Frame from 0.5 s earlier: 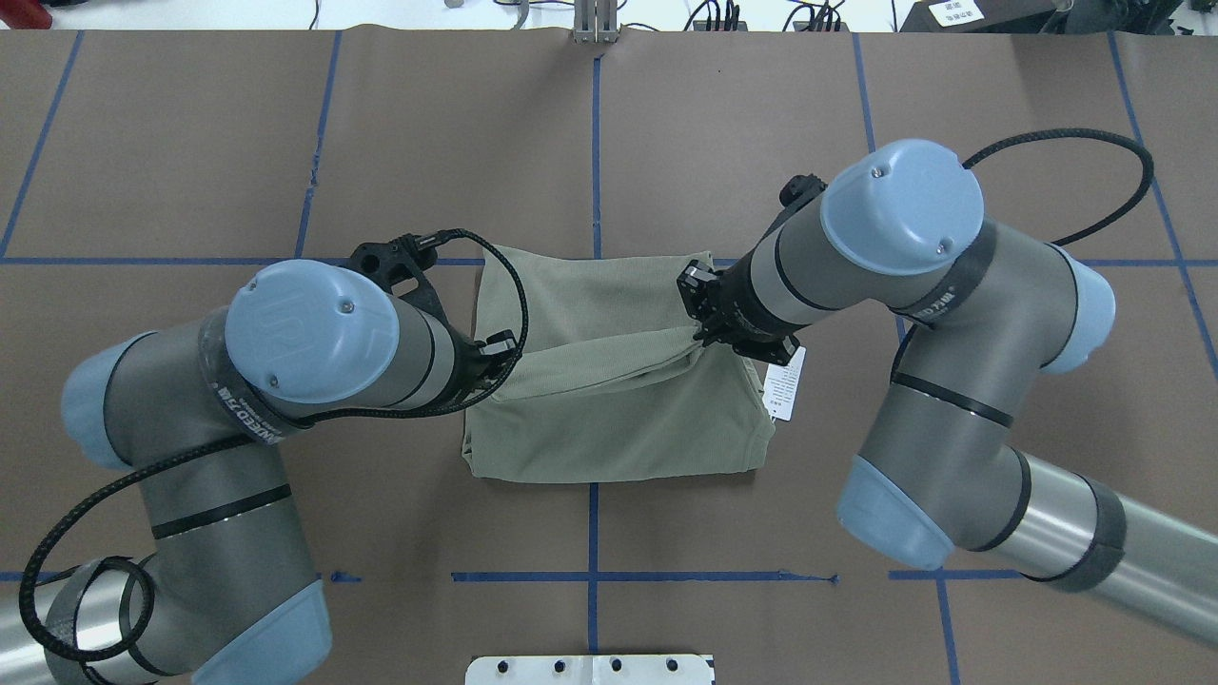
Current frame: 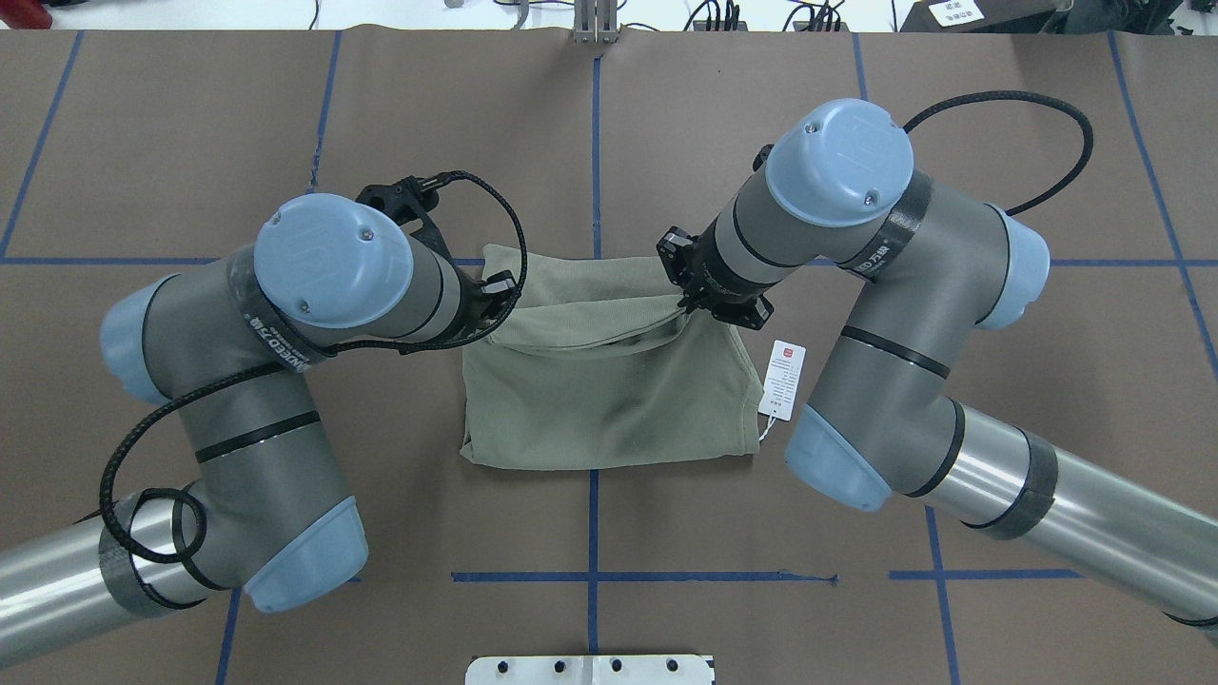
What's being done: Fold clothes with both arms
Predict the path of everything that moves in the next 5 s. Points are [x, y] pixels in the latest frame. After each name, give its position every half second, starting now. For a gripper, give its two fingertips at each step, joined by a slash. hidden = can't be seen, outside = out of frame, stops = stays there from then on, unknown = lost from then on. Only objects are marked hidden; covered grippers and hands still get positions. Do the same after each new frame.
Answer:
olive green garment with tag: [607, 360] [603, 349] [598, 339] stops
robot's left gripper: [482, 322]/[484, 321] [485, 255]/[489, 253] [407, 181]/[456, 161] [355, 187]/[427, 171] [173, 166]/[253, 171] outside/[2, 164] outside outside outside outside outside
robot's right gripper: [686, 302]/[688, 304] [681, 274]/[687, 279] [691, 203]/[738, 242] [736, 170]/[797, 204] [892, 139]/[963, 153] [1097, 153]/[1170, 153] outside outside outside outside outside

